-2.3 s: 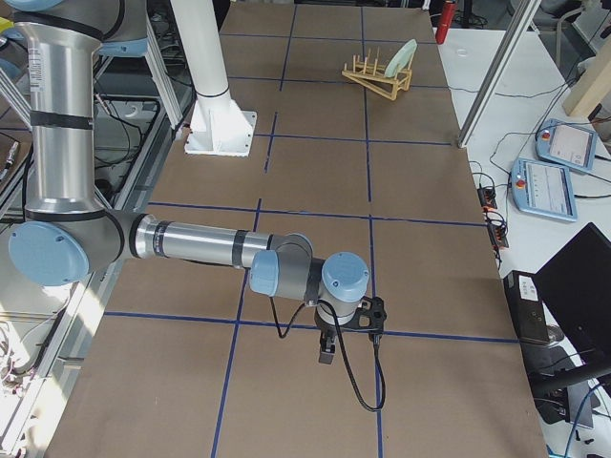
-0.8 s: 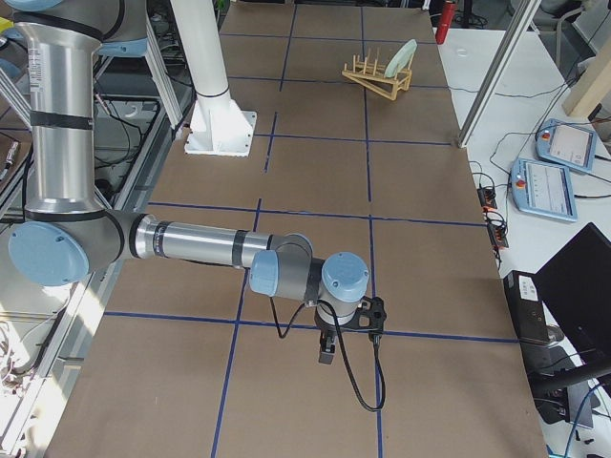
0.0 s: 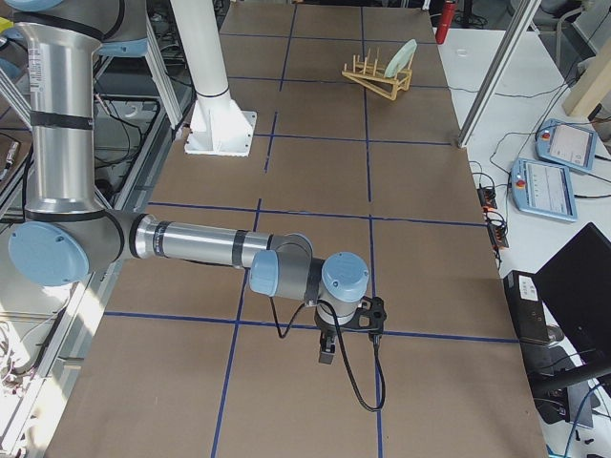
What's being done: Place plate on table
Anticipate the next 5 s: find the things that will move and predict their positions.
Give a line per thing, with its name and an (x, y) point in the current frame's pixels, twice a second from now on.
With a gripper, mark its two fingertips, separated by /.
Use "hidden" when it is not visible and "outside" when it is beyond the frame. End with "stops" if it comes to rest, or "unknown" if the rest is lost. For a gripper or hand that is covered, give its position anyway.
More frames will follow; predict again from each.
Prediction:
robot's left gripper: (385, 12)/(393, 9) (389, 45)/(401, 38) (392, 51)/(403, 44) (396, 55)/(406, 50) (400, 55)/(404, 53) (400, 54)/(404, 52) (402, 53)/(406, 51) (403, 53)/(408, 51) (404, 53)/(408, 51) (407, 49)/(408, 49) (409, 44)/(410, 44)

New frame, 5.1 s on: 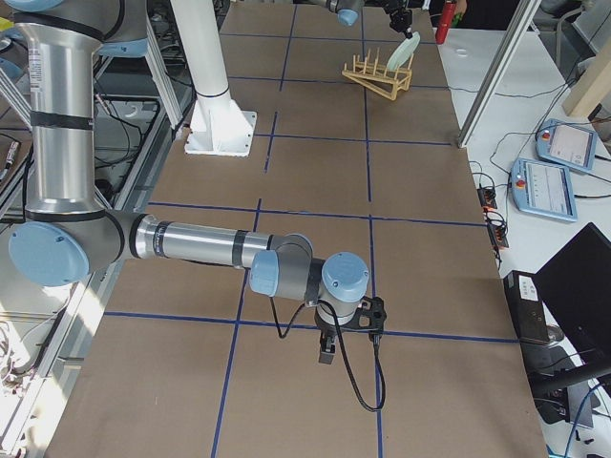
pale green plate: (403, 52) (402, 40) (402, 29) (398, 19) (383, 18) (362, 30) (334, 56) (323, 73) (312, 90) (309, 97) (308, 100)
robot's left gripper: (409, 43)/(410, 43) (410, 34)/(410, 34) (408, 19)/(408, 18) (408, 2)/(408, 1) outside (369, 21)/(369, 21) (339, 59)/(339, 59) (313, 95)/(313, 95) (305, 106)/(304, 106) (306, 103)/(304, 111) (319, 84)/(317, 97)

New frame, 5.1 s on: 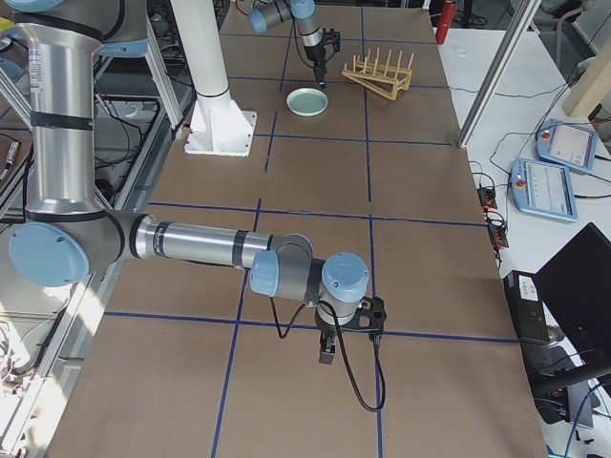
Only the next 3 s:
robot's left gripper: (325, 77)/(324, 91) (362, 32)/(359, 44) outside/(367, 4) outside outside/(340, 3) stops

